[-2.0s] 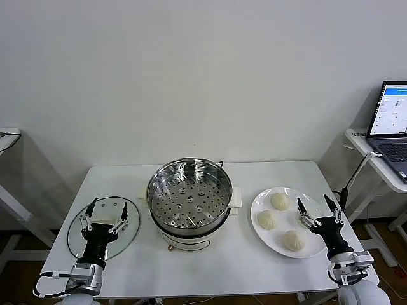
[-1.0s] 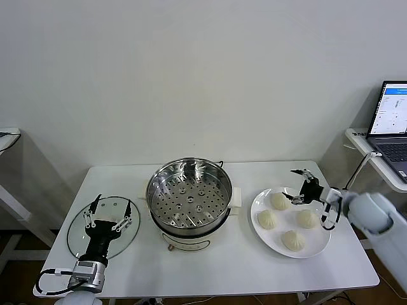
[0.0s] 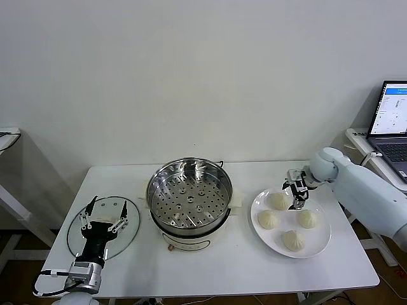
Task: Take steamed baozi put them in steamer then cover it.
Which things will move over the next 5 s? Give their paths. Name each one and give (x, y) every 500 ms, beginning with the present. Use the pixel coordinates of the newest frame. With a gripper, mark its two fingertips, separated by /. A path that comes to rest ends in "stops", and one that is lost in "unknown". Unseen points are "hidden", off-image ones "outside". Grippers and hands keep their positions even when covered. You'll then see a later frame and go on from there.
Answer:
white baozi: (280, 201) (279, 201) (278, 201) (283, 193) (266, 166) (242, 164) (217, 170) (191, 175) (191, 178) stops
robot's left gripper: (95, 196)/(125, 201) (94, 196)/(125, 201) (94, 196)/(125, 201) (96, 196)/(127, 201) (94, 197)/(125, 202) (90, 198)/(121, 203) (84, 198)/(115, 203) (80, 199)/(112, 204) (79, 201)/(110, 205) (84, 201)/(115, 206) (87, 201)/(119, 206)
robot's right gripper: (284, 189)/(290, 210) (282, 191)/(288, 211) (281, 193)/(286, 210) (283, 181)/(290, 199) (254, 154)/(272, 168) (206, 156)/(229, 160) (186, 170)/(208, 172) (183, 175)/(203, 177) (179, 174)/(202, 178) (209, 155)/(233, 164) (259, 175)/(275, 195)

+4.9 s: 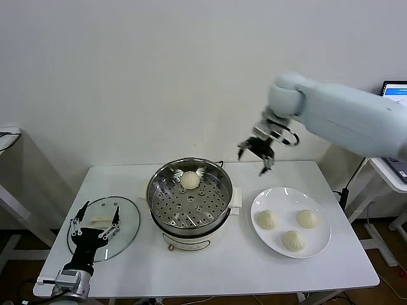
white baozi: (267, 219) (267, 219) (267, 219) (267, 219) (266, 219) (270, 213) (265, 195) (230, 185) (188, 187) (171, 193) (171, 197)
robot's left gripper: (87, 201)/(118, 206) (89, 202)/(121, 207) (91, 203)/(122, 207) (92, 203)/(123, 208) (93, 204)/(124, 209) (94, 204)/(124, 209) (94, 202)/(124, 207) (89, 200)/(120, 205) (81, 200)/(113, 205) (79, 200)/(110, 204) (76, 202)/(108, 205)
robot's right gripper: (252, 167)/(270, 186) (273, 194)/(284, 216) (274, 207)/(281, 229) (270, 210)/(276, 231) (269, 211)/(274, 229) (272, 207)/(277, 225) (264, 182)/(270, 202) (226, 174)/(232, 194) (185, 181)/(191, 200) (173, 185)/(176, 203) (174, 184)/(178, 205)

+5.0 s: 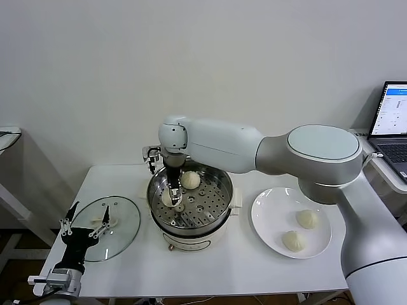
white baozi: (294, 240) (294, 240) (294, 240) (294, 240) (293, 240) (293, 240) (293, 237) (287, 199) (257, 167) (217, 169) (195, 197)
robot's left gripper: (76, 202)/(108, 205) (79, 202)/(111, 206) (84, 202)/(115, 207) (85, 203)/(117, 207) (86, 203)/(118, 207) (86, 203)/(117, 208) (87, 203)/(118, 207) (89, 202)/(120, 207) (87, 200)/(118, 205) (83, 202)/(114, 206) (79, 202)/(110, 206)
robot's right gripper: (174, 184)/(178, 205) (214, 168)/(220, 190) (268, 190)/(276, 213) (291, 217)/(300, 240) (297, 228)/(306, 251) (293, 230)/(302, 252) (293, 229)/(300, 247) (286, 186)/(293, 204) (247, 155)/(263, 170) (204, 169)/(225, 174) (184, 199)/(206, 199)

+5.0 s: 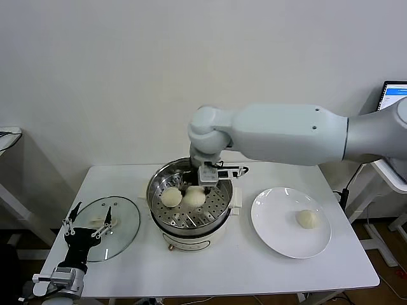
white baozi: (195, 197) (190, 210) (189, 215) stops
white baozi: (308, 219) (308, 219) (308, 219) (308, 219) (308, 219) (308, 219) (308, 219) (308, 219) (307, 219) (307, 218) (300, 204)
robot's left gripper: (79, 202)/(110, 206) (75, 203)/(107, 207) (74, 204)/(106, 208) (73, 204)/(105, 207) (76, 202)/(108, 206) (83, 201)/(115, 206) (88, 202)/(119, 207) (90, 202)/(120, 208) stops
robot's right gripper: (184, 199)/(206, 199) (180, 212)/(202, 211) (180, 216)/(202, 216) (175, 212)/(202, 212) (220, 183)/(247, 193) (286, 187)/(304, 208) (315, 200)/(327, 221) (313, 207)/(322, 228) (307, 208)/(316, 229) (307, 211)/(313, 227) (309, 199)/(315, 216)

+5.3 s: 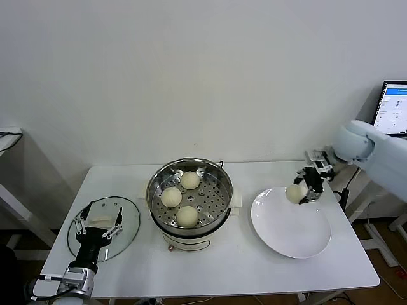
white baozi: (296, 194) (261, 189) (227, 187) (207, 188) (208, 194) stops
robot's left gripper: (91, 201)/(121, 207) (86, 199)/(117, 204) (79, 199)/(110, 203) (76, 199)/(107, 204) (74, 200)/(105, 204) (73, 200)/(105, 204) (75, 200)/(107, 204) (74, 195)/(106, 200) (79, 189)/(111, 194) (81, 192)/(112, 197) (81, 201)/(104, 212)
robot's right gripper: (293, 185)/(299, 203) (250, 174)/(257, 194) (216, 177)/(223, 196) (209, 181)/(214, 199) (210, 187)/(215, 204) (210, 186)/(215, 206) (218, 170)/(224, 191) (234, 144)/(233, 168) (269, 117)/(252, 136) (304, 155)/(279, 160) (322, 187)/(296, 184)

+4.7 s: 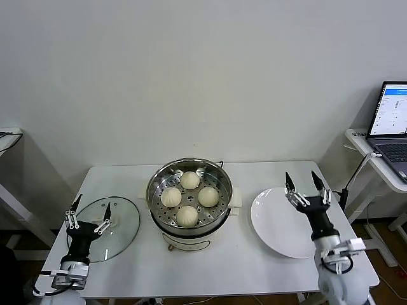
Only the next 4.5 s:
glass lid with white handle: (104, 229) (104, 229) (104, 229) (104, 229) (104, 229) (101, 227) (89, 219) (89, 202) (118, 190) (159, 186)
robot's left gripper: (80, 194)/(110, 201) (85, 209)/(101, 222) (95, 215)/(102, 229) (98, 208)/(104, 222) (100, 201)/(106, 214) (104, 207)/(106, 213) (94, 201)/(95, 203) (80, 181)/(82, 183) (111, 162)/(113, 165) (157, 159)/(158, 162)
robot's right gripper: (314, 173)/(288, 174) (323, 193)/(297, 189) (327, 200)/(301, 194) (329, 202)/(303, 196) (328, 205)/(302, 199) (327, 205)/(301, 200) (326, 205)/(300, 199) (324, 204)/(298, 199) (326, 204)/(301, 199) (328, 207)/(302, 202)

